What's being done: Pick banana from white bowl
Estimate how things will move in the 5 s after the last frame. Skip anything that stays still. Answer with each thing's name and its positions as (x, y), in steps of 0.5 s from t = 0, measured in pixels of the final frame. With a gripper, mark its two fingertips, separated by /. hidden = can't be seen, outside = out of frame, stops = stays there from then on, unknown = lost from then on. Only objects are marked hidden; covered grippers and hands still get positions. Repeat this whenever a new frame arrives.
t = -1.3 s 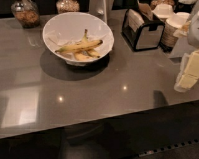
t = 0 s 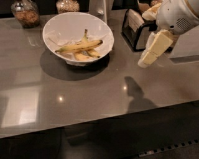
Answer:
yellow banana with green stem: (80, 47) (80, 47) (80, 47) (80, 47) (80, 47) (80, 47) (80, 47) (80, 47) (80, 47) (82, 47) (86, 44)
robot gripper with cream fingers: (142, 66)/(143, 16) (121, 56)/(122, 11) (105, 53)/(103, 10) (93, 53)/(89, 12) (87, 53)/(84, 13) (86, 53)/(83, 24) (85, 53)/(83, 32) (85, 51)/(83, 40) (86, 50)/(84, 43) (88, 48)/(86, 42) (94, 45)/(92, 38)

